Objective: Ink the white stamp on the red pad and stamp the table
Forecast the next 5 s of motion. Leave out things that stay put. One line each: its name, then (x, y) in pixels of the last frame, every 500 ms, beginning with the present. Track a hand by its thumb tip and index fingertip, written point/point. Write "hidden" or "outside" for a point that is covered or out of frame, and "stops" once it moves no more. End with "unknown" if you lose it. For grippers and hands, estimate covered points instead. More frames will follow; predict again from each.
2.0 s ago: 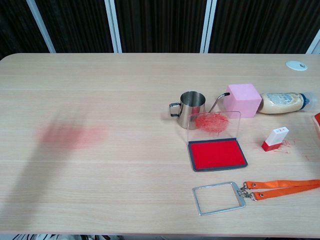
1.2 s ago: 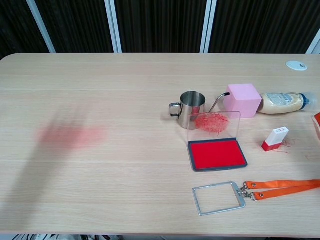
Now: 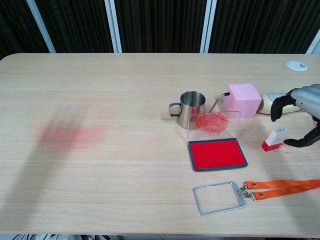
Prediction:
white stamp with red base: (275, 139) (275, 139) (275, 139) (275, 139) (275, 139) (275, 139) (275, 136) (263, 134) (240, 144) (229, 148) (226, 149)
robot hand: (285, 142)/(274, 120) (282, 143)/(274, 126) (279, 145)/(274, 131) (276, 145)/(272, 133) (274, 143)/(272, 133) (274, 143)/(271, 133) (274, 140)/(270, 130) (262, 140)/(258, 128) (238, 149)/(234, 136) (227, 153)/(223, 140) (224, 154)/(221, 141)

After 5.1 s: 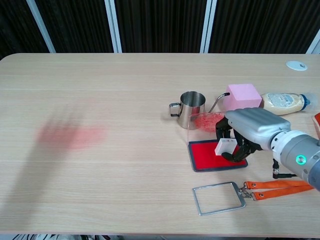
white stamp with red base: (226, 149) (224, 148) (221, 146) (220, 149) (228, 139) (252, 129) (275, 130) (275, 133) (273, 136) (274, 139) (275, 139)
robot hand: (223, 155)/(220, 142) (222, 153)/(219, 140) (219, 150)/(216, 137) (217, 154)/(215, 140) (225, 144)/(224, 131) (249, 134)/(247, 121) (273, 134)/(271, 122) (273, 137)/(273, 126) (270, 140)/(270, 128) (272, 142)/(271, 131) (273, 143)/(272, 132)

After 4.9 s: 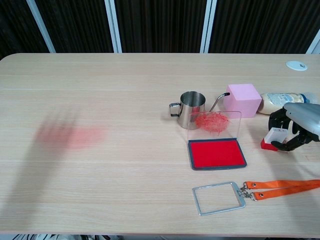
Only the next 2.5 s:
robot hand: (273, 143)/(272, 131) (274, 143)/(273, 132) (275, 145)/(273, 133) (277, 150)/(270, 134) (282, 153)/(266, 104) outside

